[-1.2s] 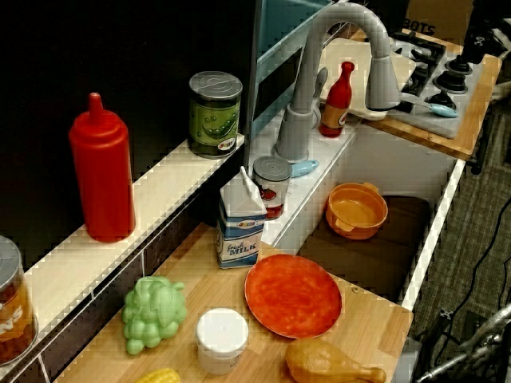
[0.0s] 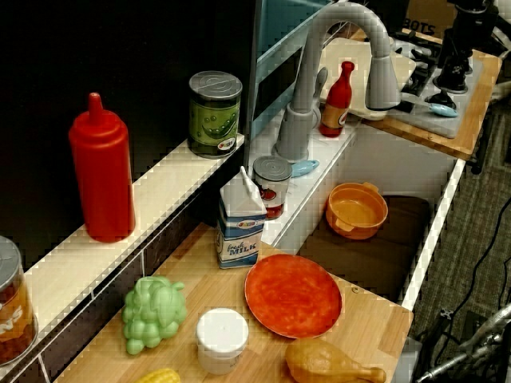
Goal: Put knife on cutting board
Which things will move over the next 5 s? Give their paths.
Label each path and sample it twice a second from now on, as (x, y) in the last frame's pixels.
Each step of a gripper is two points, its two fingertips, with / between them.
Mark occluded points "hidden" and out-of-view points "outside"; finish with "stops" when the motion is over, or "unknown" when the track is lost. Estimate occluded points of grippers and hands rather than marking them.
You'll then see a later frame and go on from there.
toy knife with light blue handle: (422, 103) (422, 103) (422, 103) (425, 102) (429, 101) (433, 99) (440, 83) (434, 66) (418, 65) (401, 63) (390, 69)
black robot gripper: (450, 86)/(441, 68) (440, 101)/(432, 82) (434, 111)/(427, 93) (435, 112)/(429, 96) (438, 111)/(433, 97) (441, 109)/(437, 98) (445, 94)/(442, 85) (438, 78)/(435, 69) (424, 75)/(421, 66) (409, 73)/(406, 63) (401, 73)/(397, 61)

